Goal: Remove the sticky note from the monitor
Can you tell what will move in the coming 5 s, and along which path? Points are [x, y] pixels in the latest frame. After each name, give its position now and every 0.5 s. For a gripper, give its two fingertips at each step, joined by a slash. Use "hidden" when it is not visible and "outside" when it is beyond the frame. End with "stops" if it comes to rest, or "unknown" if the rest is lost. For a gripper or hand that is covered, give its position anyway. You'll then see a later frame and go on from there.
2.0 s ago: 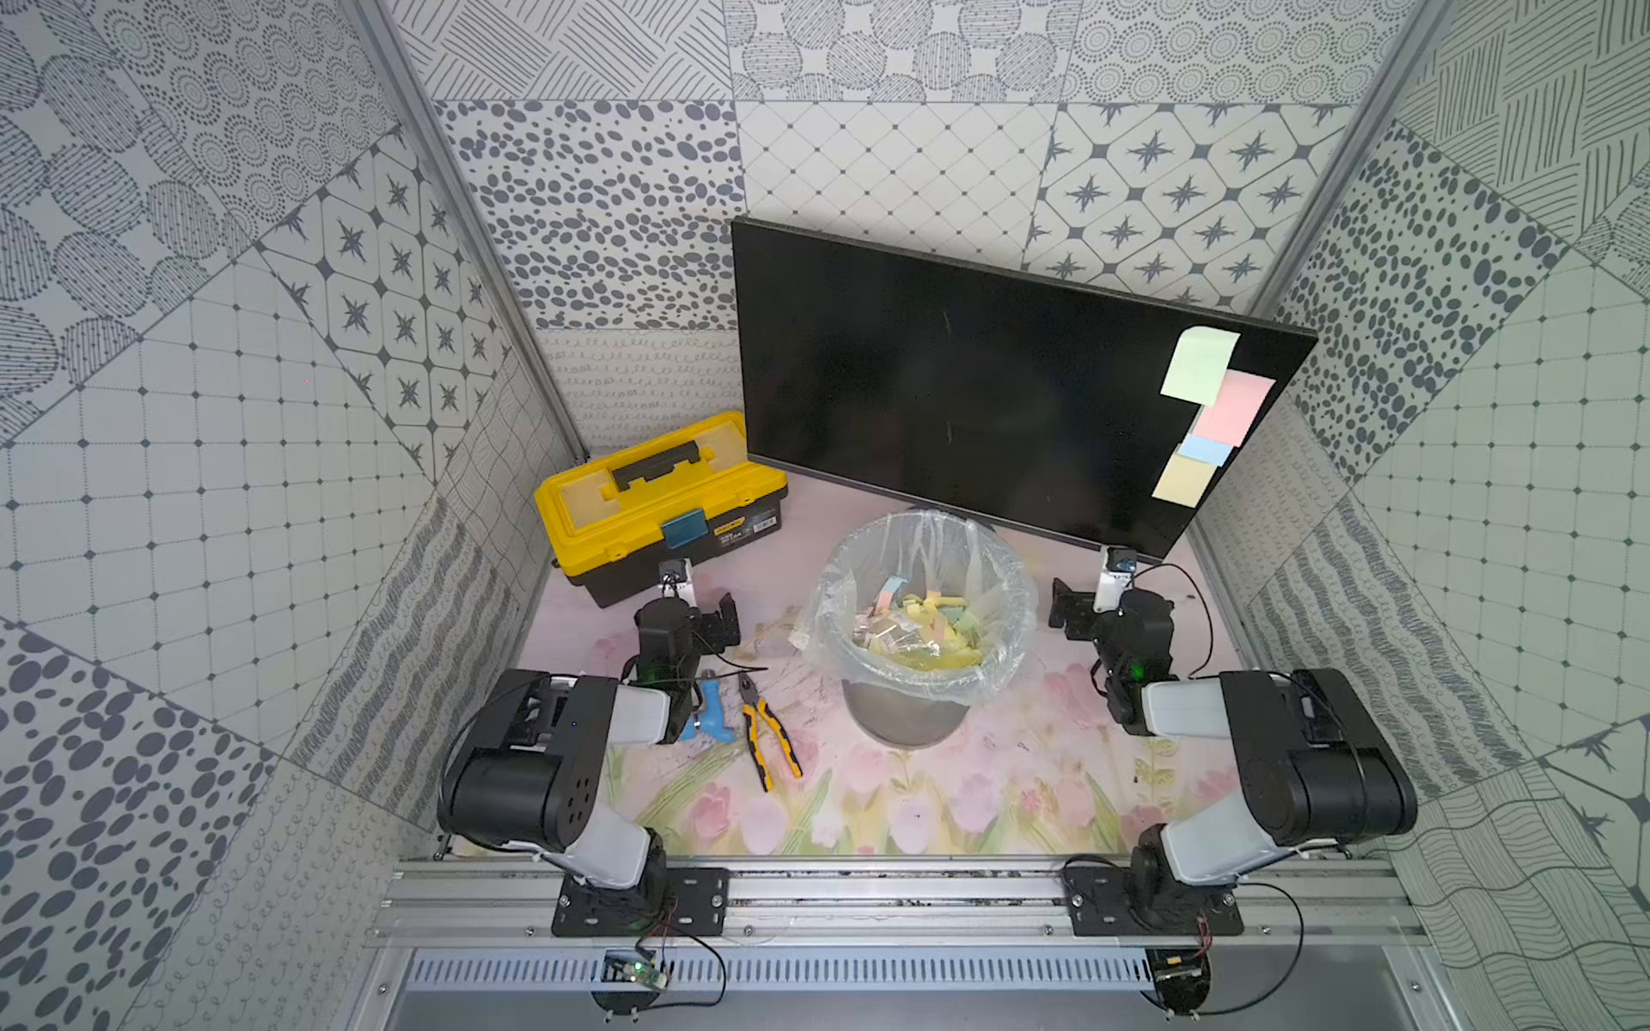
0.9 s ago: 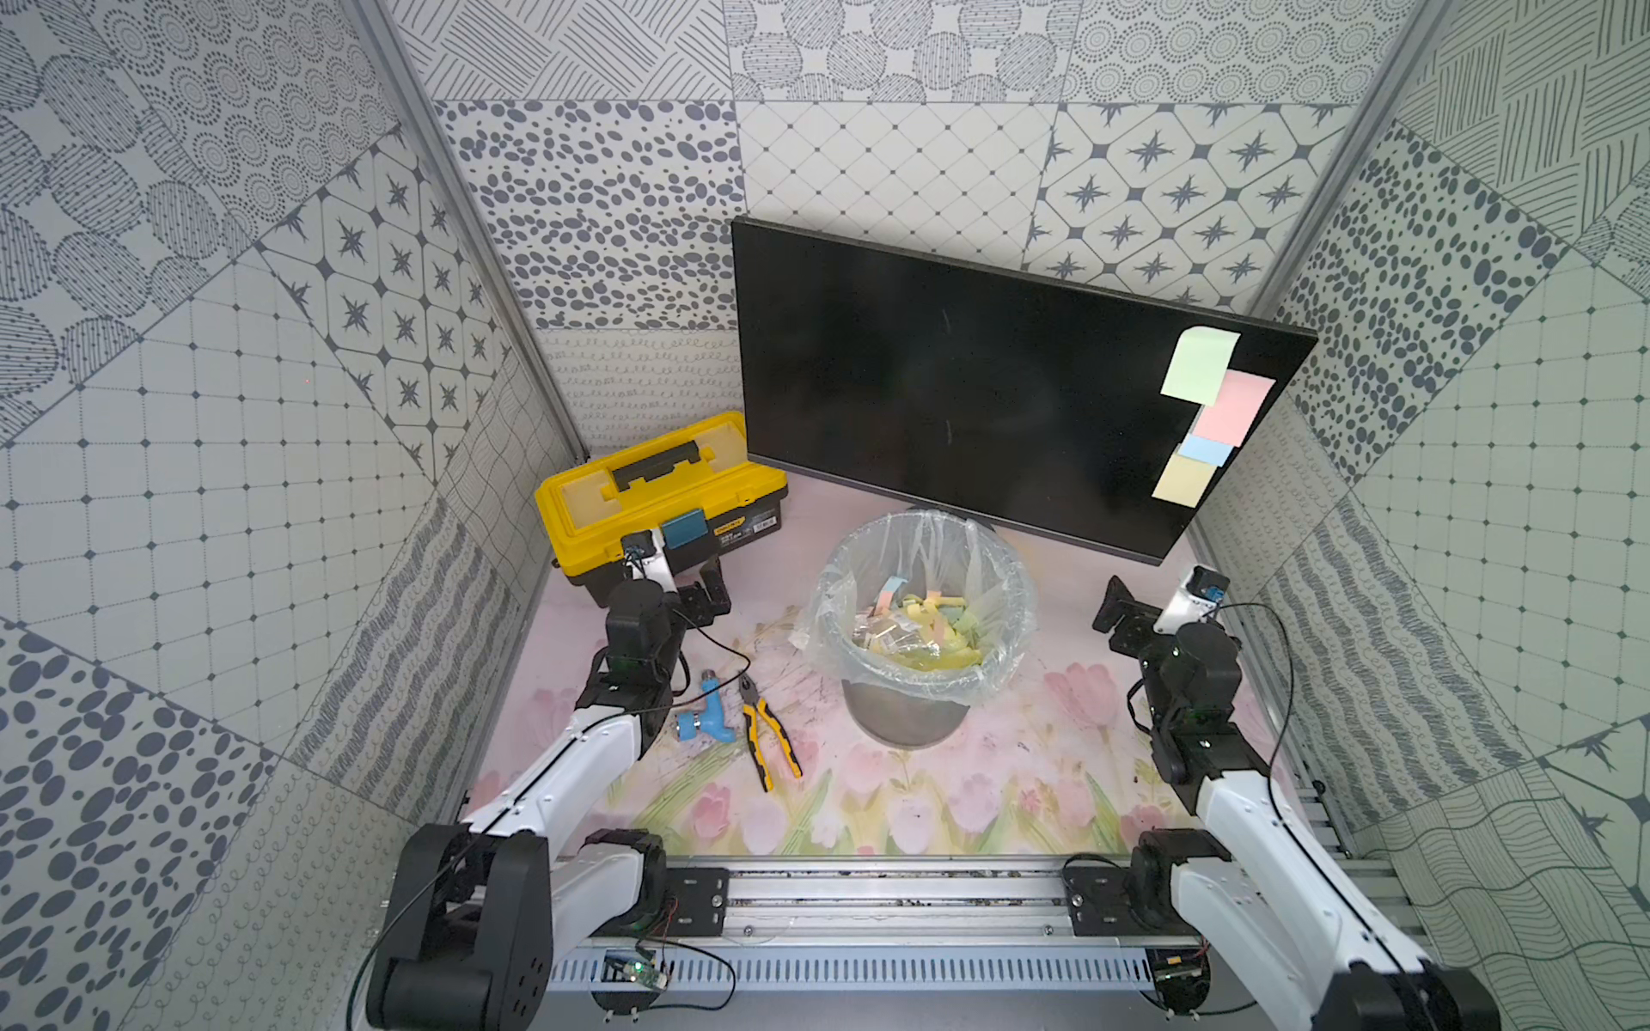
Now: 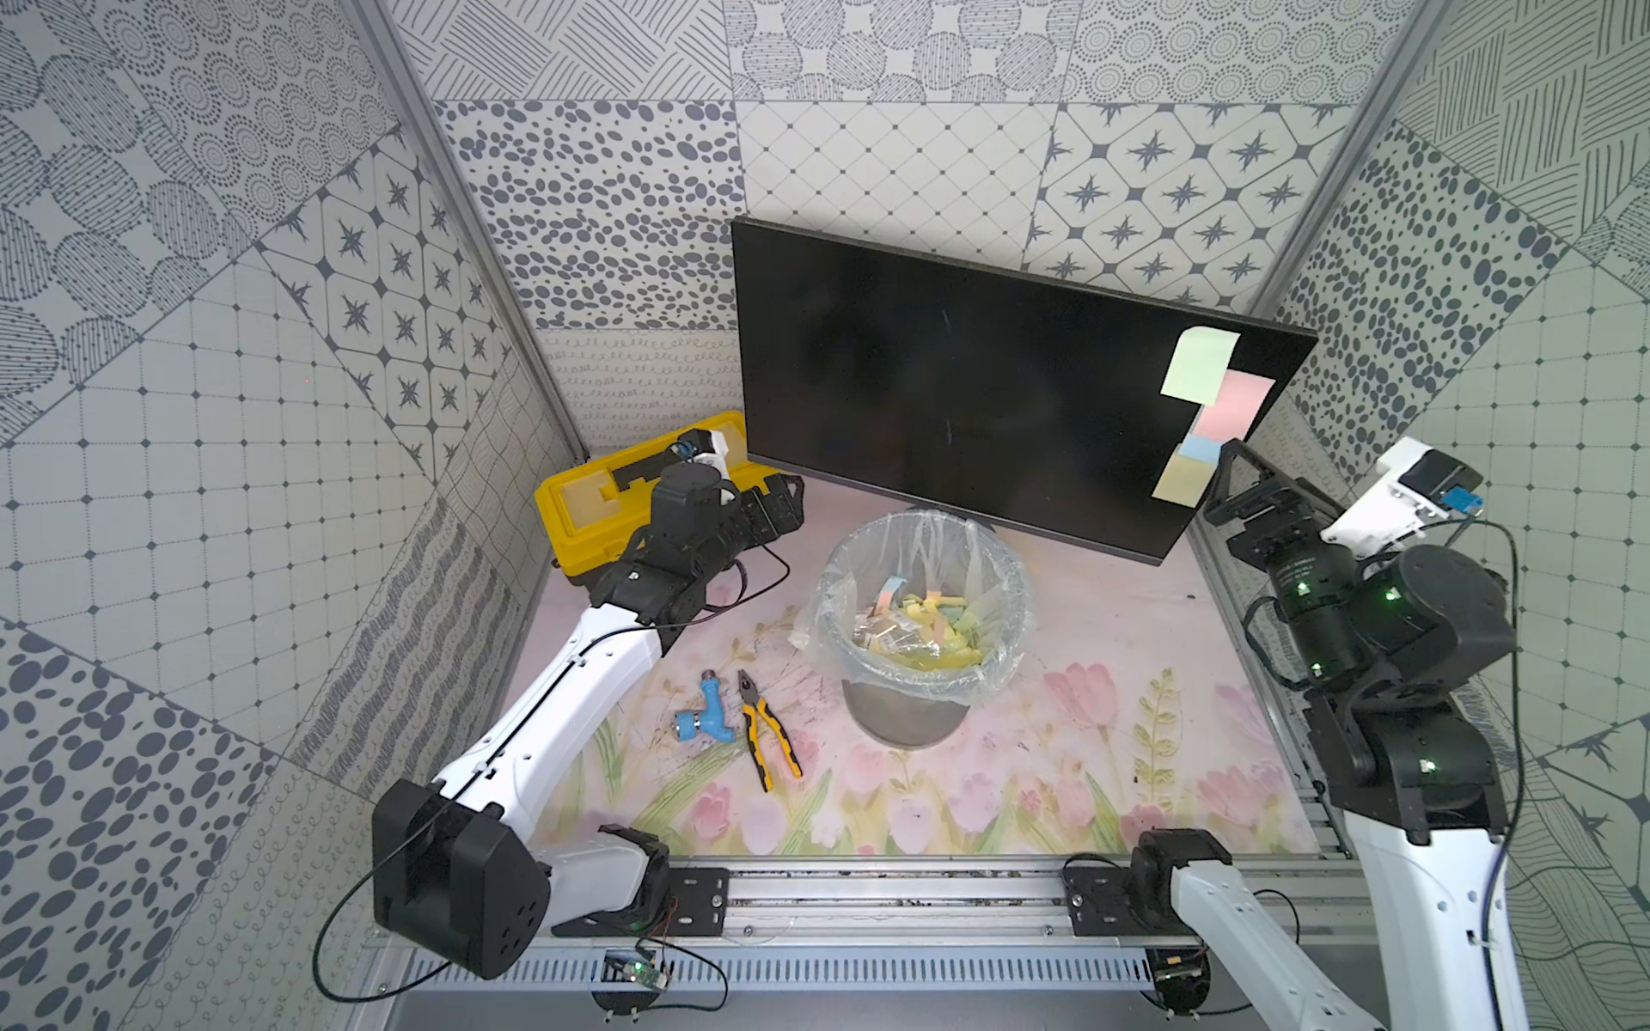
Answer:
green sticky note: [1199, 363] [1199, 363] [1199, 363] [1199, 363] [1199, 363] [1212, 366] [1127, 419] [946, 533] [912, 609] [929, 627] [941, 634]
robot's left gripper: [743, 502]/[799, 482] [767, 520]/[820, 504] [774, 536]/[825, 523] [775, 545]/[825, 532] [778, 550]/[827, 537] [777, 551]/[827, 538] [787, 547]/[836, 533] [821, 563]/[857, 555] [837, 579]/[858, 576] [829, 577]/[862, 573] [811, 553]/[857, 553]
robot's right gripper: [1226, 441]/[1288, 479] [1293, 370]/[1330, 415] [1253, 401]/[1255, 439] [1207, 393]/[1208, 424] [1198, 378]/[1200, 399] [1209, 385]/[1210, 388] [1134, 435]/[1135, 438] [953, 547]/[956, 546] [927, 618]/[930, 616] [909, 625]/[959, 591] [927, 582]/[993, 545]

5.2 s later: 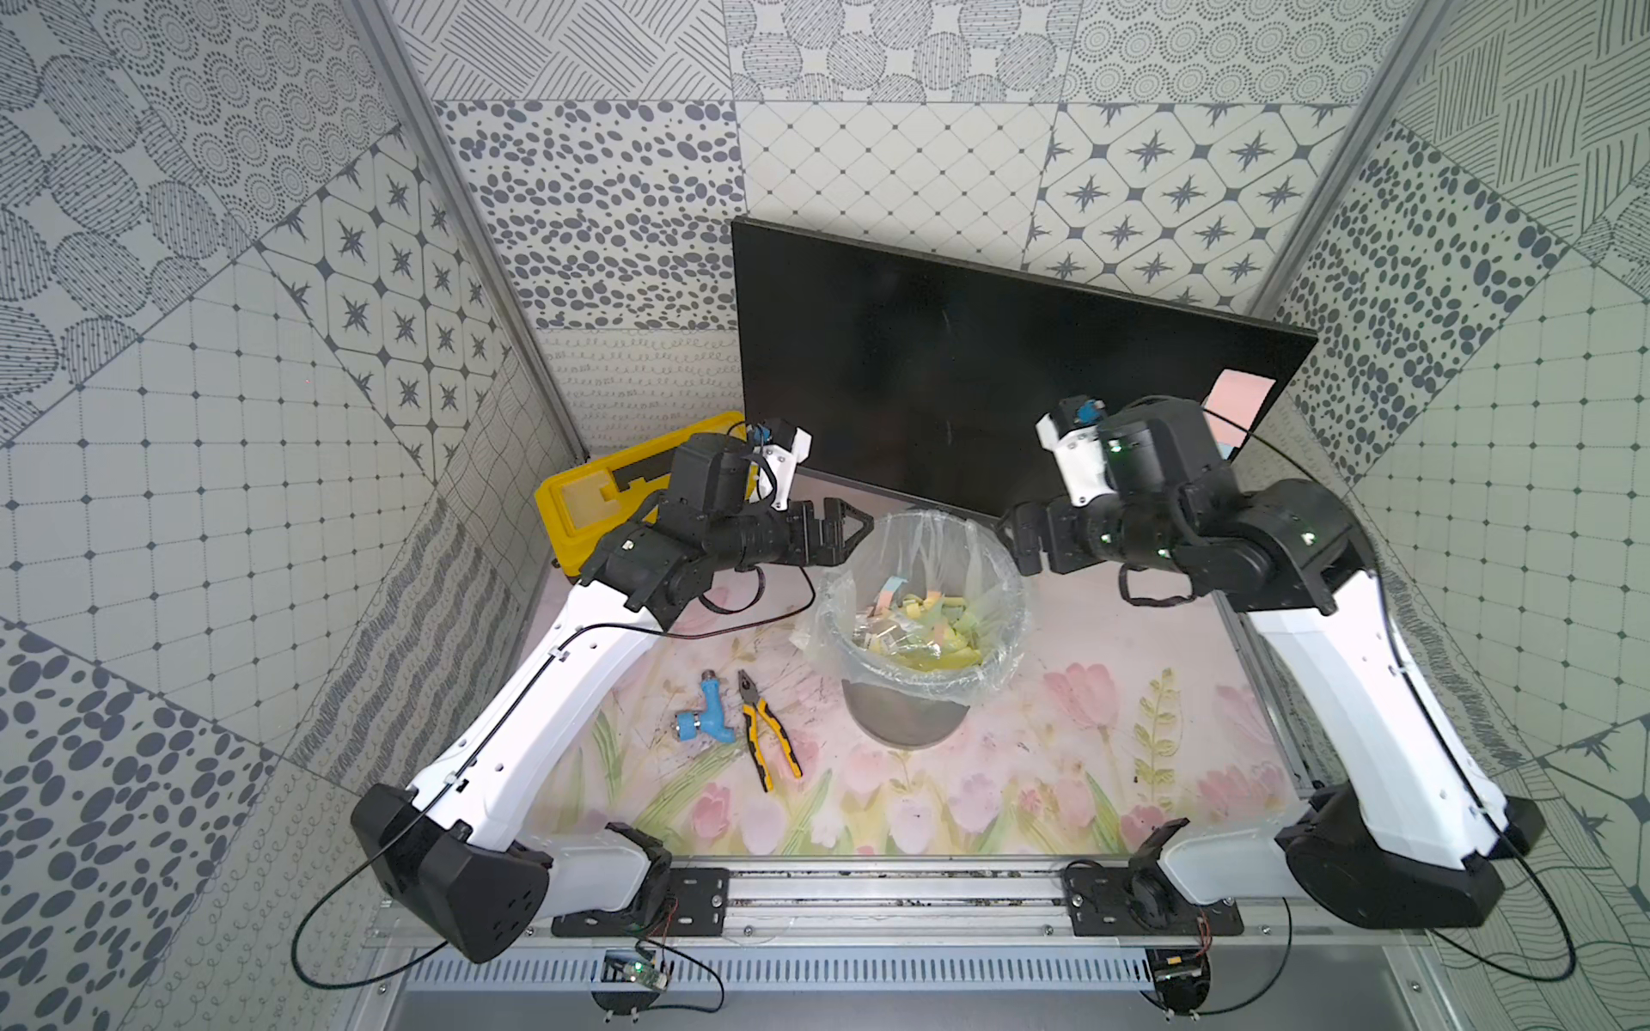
robot's left gripper: [815, 522]/[871, 524] [911, 435]/[966, 438] [963, 435]/[1016, 431] stops
robot's right gripper: [1001, 527]/[1076, 507] [1203, 473]/[1268, 502] [1265, 436]/[1270, 473] [1266, 415]/[1262, 451] [1238, 416]/[1235, 447] [1240, 407]/[1239, 434] [1240, 414]/[1241, 448] [1249, 408]/[1253, 442] [1242, 422]/[1243, 466] [1233, 414]/[1229, 453] [1236, 405]/[1231, 442]

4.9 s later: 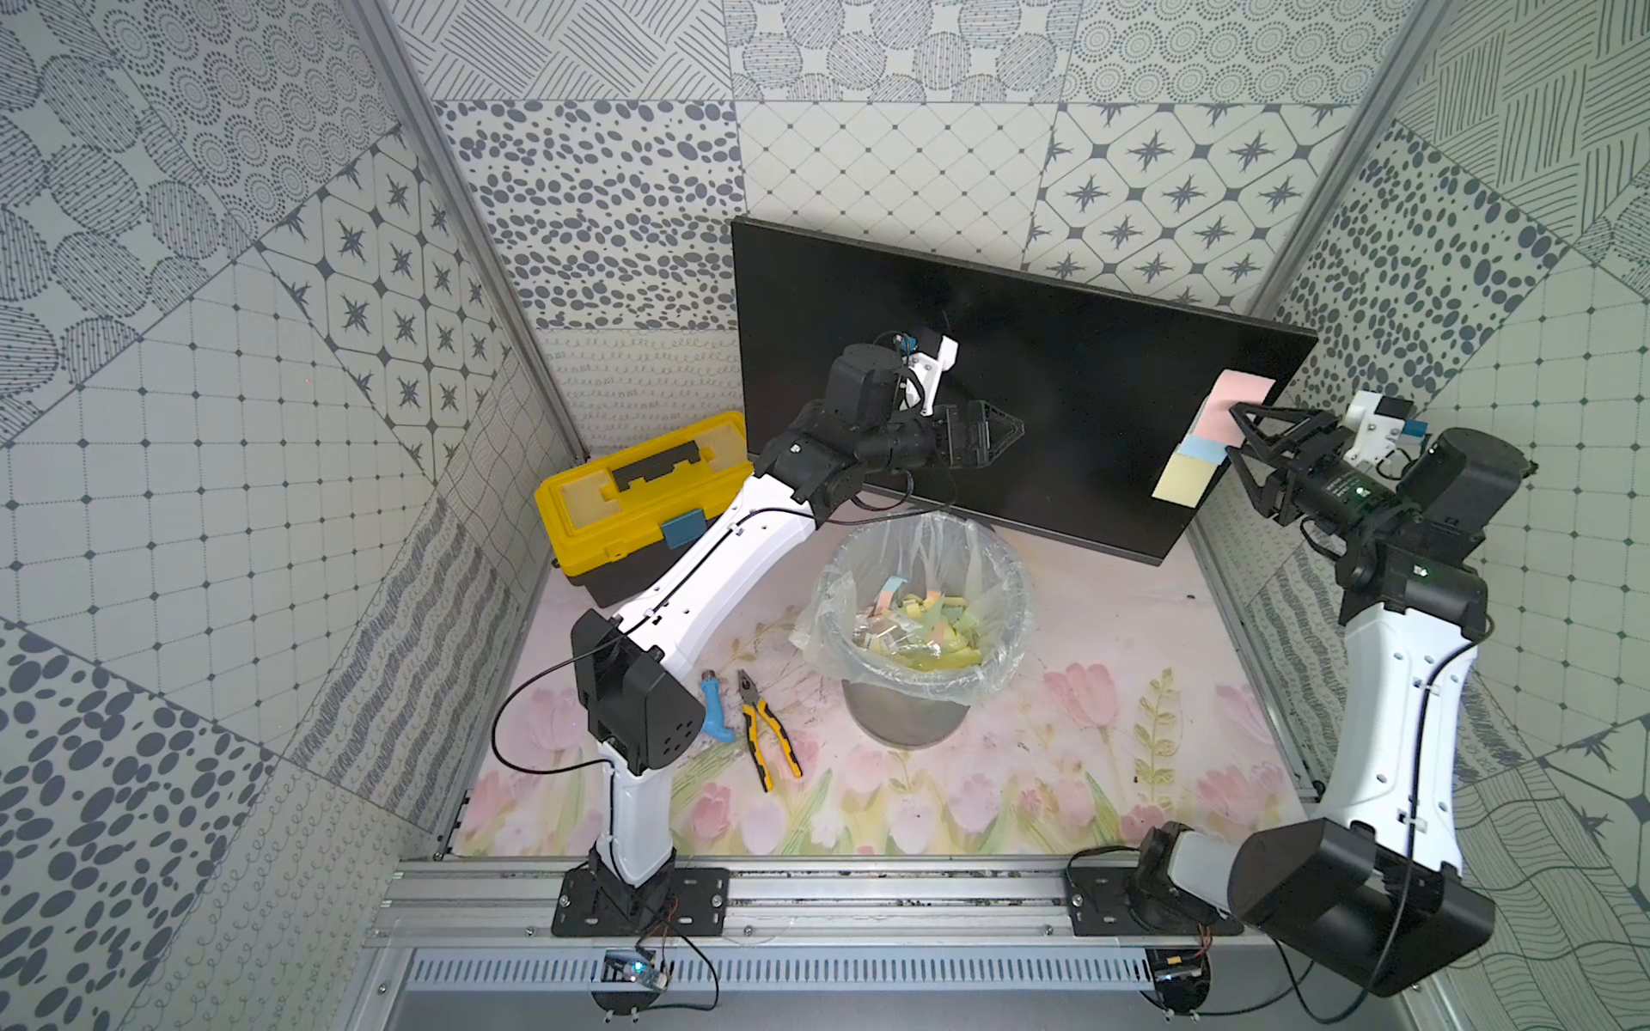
pink sticky note: [1232, 407] [1235, 407] [1237, 407] [1186, 405] [1007, 467] [915, 549] hidden hidden [965, 575] stops
robot's left gripper: [970, 433]/[1023, 428] [970, 432]/[1023, 428] [956, 440]/[1010, 438] [903, 450]/[957, 445] [840, 487]/[894, 486] [818, 564]/[853, 569] [815, 578]/[848, 582] [811, 558]/[856, 565] [807, 554]/[854, 561] [832, 501]/[888, 507] [904, 441]/[959, 446]
robot's right gripper: [1235, 407]/[1230, 446] [1236, 407]/[1234, 421] [1237, 412]/[1236, 415] [1228, 381]/[1228, 383] [1017, 469]/[1019, 469] [906, 598]/[909, 596] [918, 614]/[946, 592] [929, 603]/[984, 559] [964, 588]/[1024, 541] [1012, 536]/[1085, 505] [1173, 480]/[1249, 488]

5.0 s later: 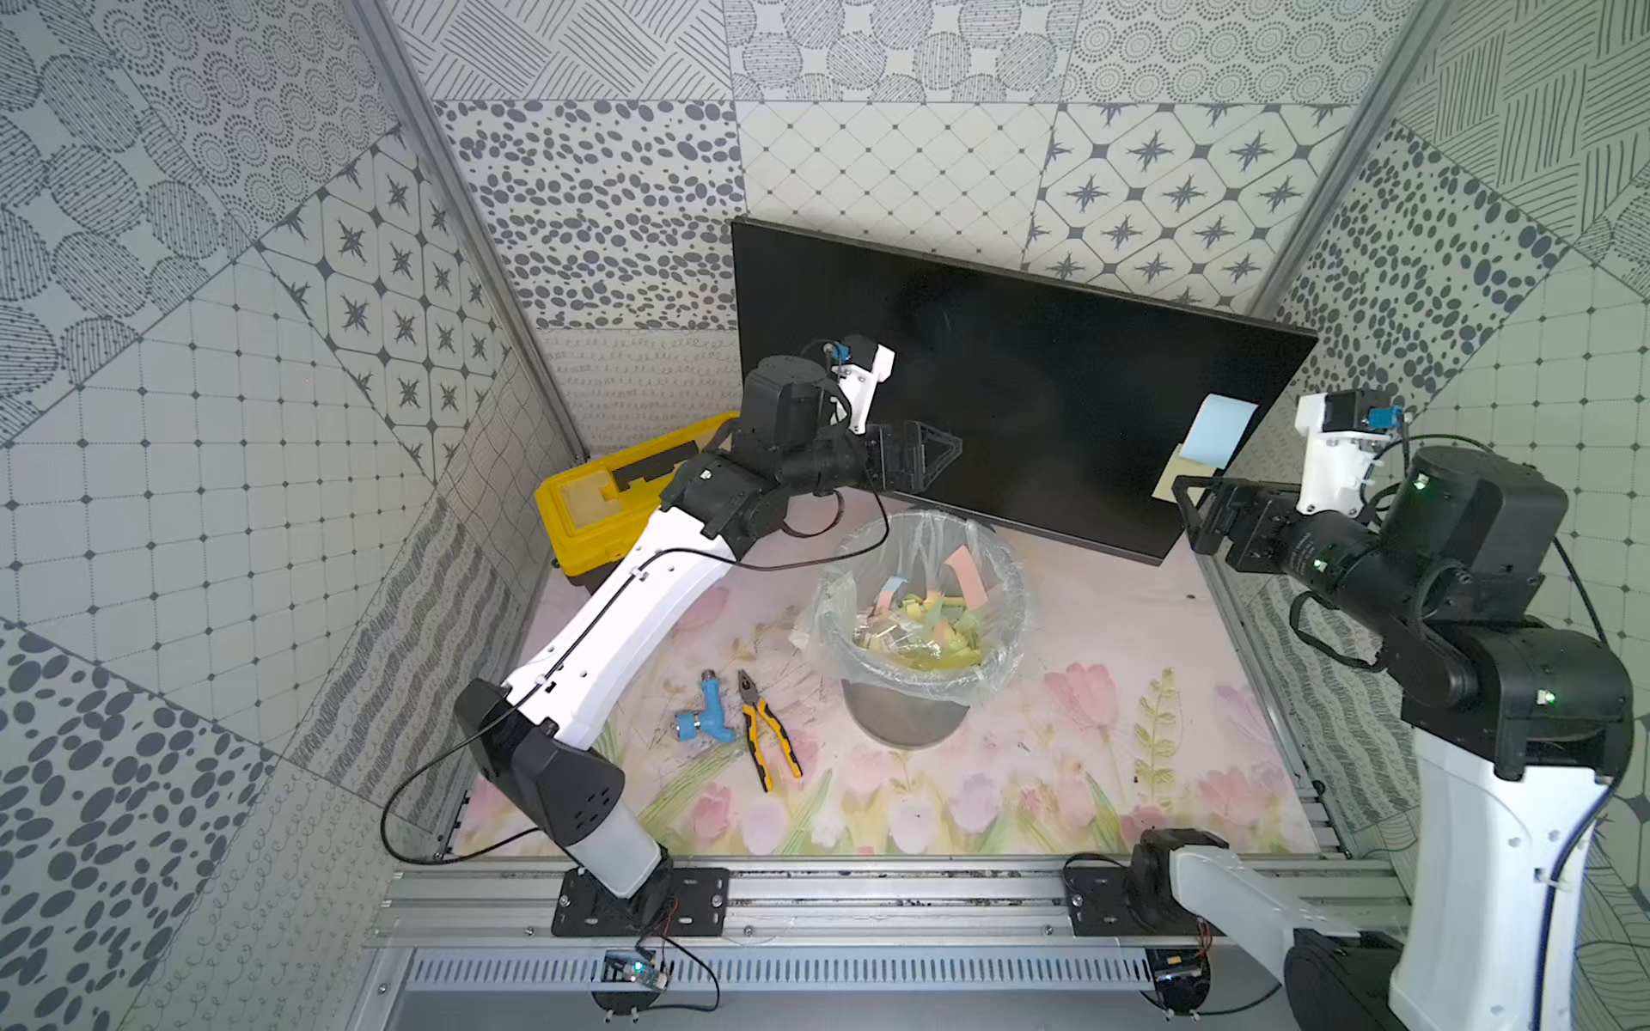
pink sticky note: [967, 577] [967, 577] [967, 577] [967, 577] [967, 577] [967, 577] [967, 577] [967, 577] hidden hidden [993, 613]
blue sticky note: [1217, 430] [1217, 430] [1217, 430] [1217, 430] [1168, 429] [1115, 428] [995, 476] [913, 561] hidden hidden hidden
robot's left gripper: [904, 441]/[959, 446] [941, 438]/[996, 444] [945, 441]/[1000, 447] [946, 439]/[1001, 444] [942, 437]/[998, 443] [918, 430]/[974, 436] [815, 489]/[873, 495] [811, 571]/[842, 569] [841, 571]/[848, 570] [847, 565]/[856, 562] [846, 562]/[858, 558]
robot's right gripper: [1173, 480]/[1249, 488] [1228, 460]/[1247, 499] [1232, 427]/[1229, 467] [1213, 427]/[1210, 453] [1219, 436]/[1219, 438] [1182, 420]/[1182, 422] [995, 482]/[998, 483] [915, 570]/[918, 568] [903, 606]/[923, 588] [899, 610]/[934, 576] [926, 595]/[961, 578]

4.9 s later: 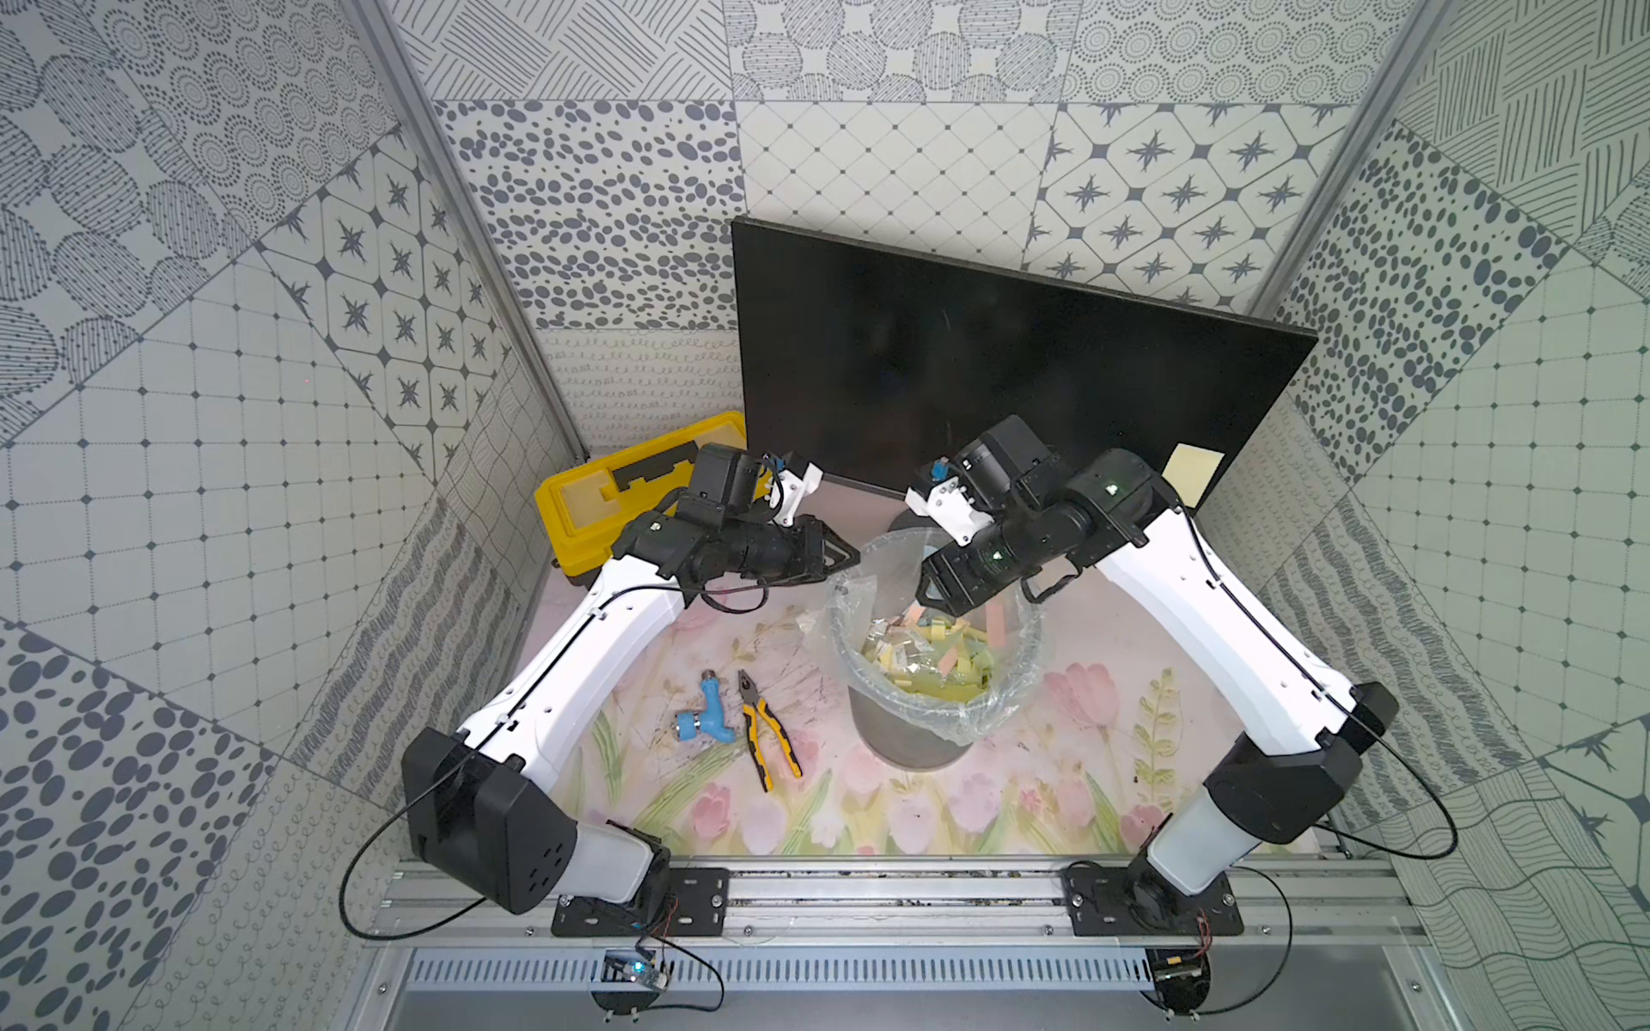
blue sticky note: hidden hidden [964, 575] [957, 549] [949, 538] [945, 534] [944, 536] [944, 563] hidden [918, 613] [918, 613]
robot's left gripper: [846, 562]/[858, 559] [842, 561]/[866, 559] [885, 556]/[898, 581] [917, 563]/[922, 589] [926, 539]/[928, 554] [929, 532]/[929, 534] [927, 535]/[927, 537] [921, 560]/[922, 562] [935, 606]/[947, 654] [882, 533]/[917, 588] [788, 496]/[839, 495]
robot's right gripper: [920, 599]/[956, 577] [937, 621]/[970, 607] [952, 620]/[972, 585] [939, 588]/[960, 551] [933, 568]/[951, 530] [931, 573]/[946, 535] [937, 574]/[958, 530] [981, 555]/[1032, 506] [1018, 512]/[1086, 473] [1130, 473]/[1198, 483] [1202, 484]/[1213, 525]

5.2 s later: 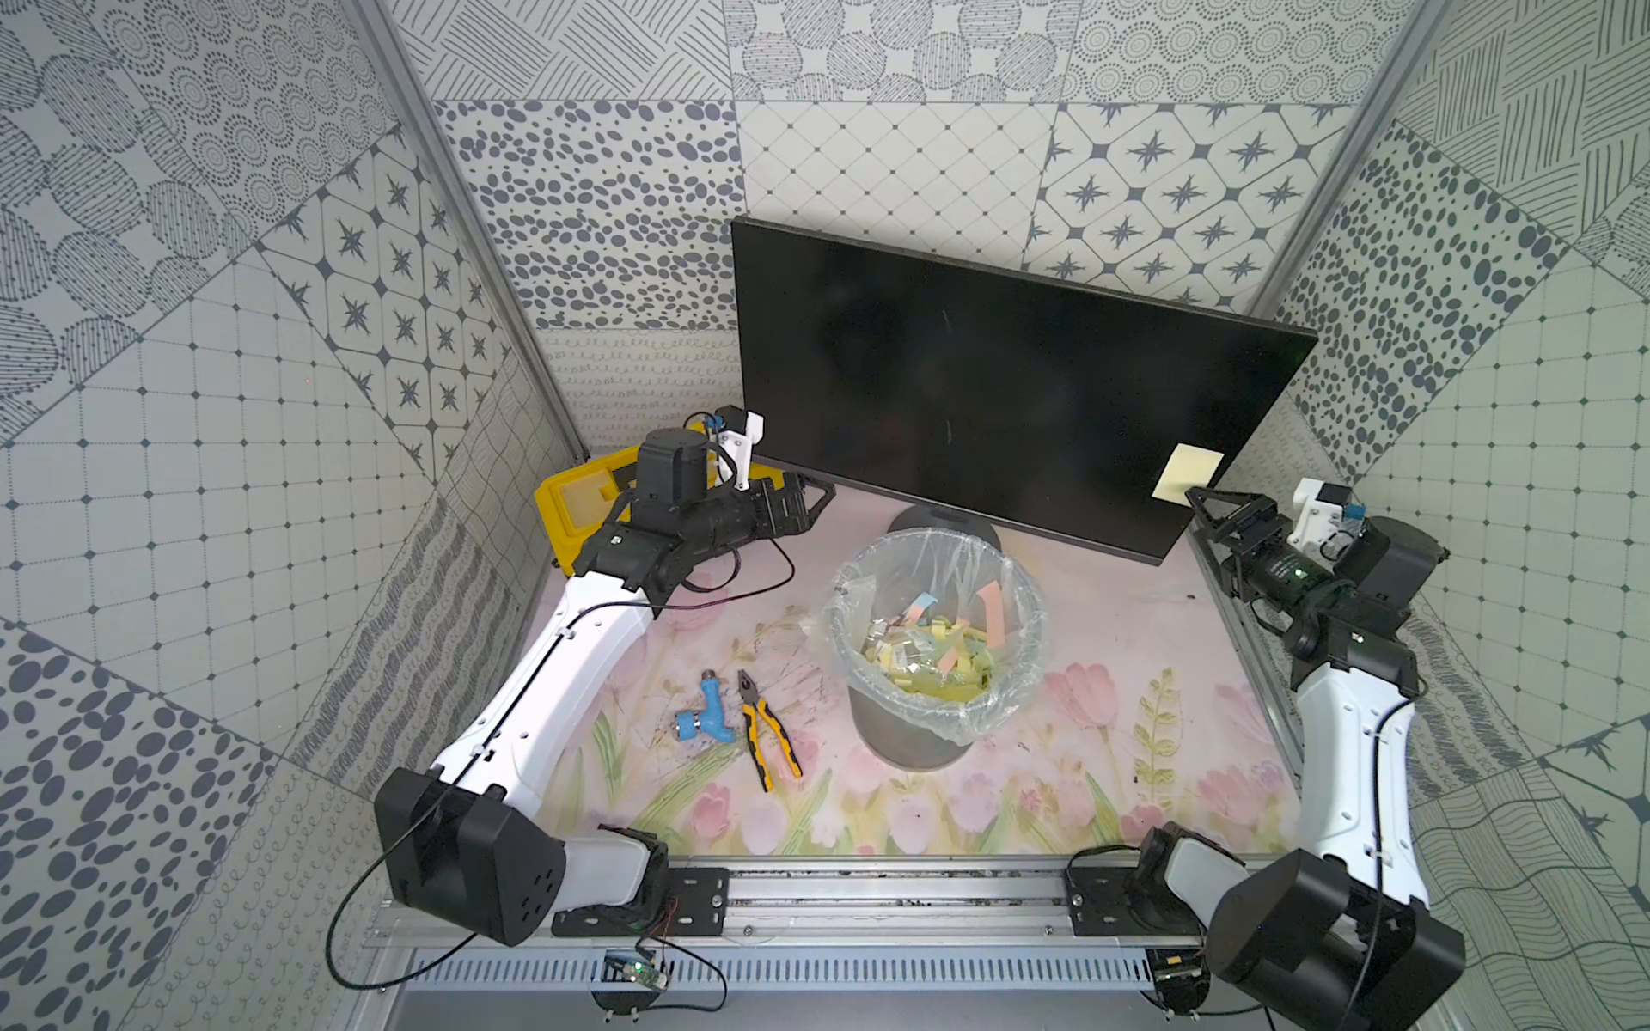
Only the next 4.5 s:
yellow sticky note: [1188, 474] [1188, 474] [1188, 474] [1188, 474] [1188, 477] [1156, 473] [1087, 466] [962, 500] [922, 593] [917, 628]
robot's left gripper: [782, 497]/[832, 490] [777, 487]/[825, 473] [777, 486]/[825, 472] [778, 487]/[825, 472] [779, 488]/[826, 472] [782, 485]/[828, 471] [805, 500]/[850, 500] [832, 554]/[873, 565] [842, 583]/[861, 588] [848, 582]/[862, 585]
robot's right gripper: [1191, 491]/[1198, 531] [1187, 480]/[1193, 513] [1186, 481]/[1190, 504] [1188, 499]/[1188, 501] [1190, 506]/[1190, 508] [1179, 508]/[1179, 510] [1096, 481]/[1098, 482] [984, 523]/[985, 523] [948, 616]/[951, 614] [936, 632]/[946, 623]

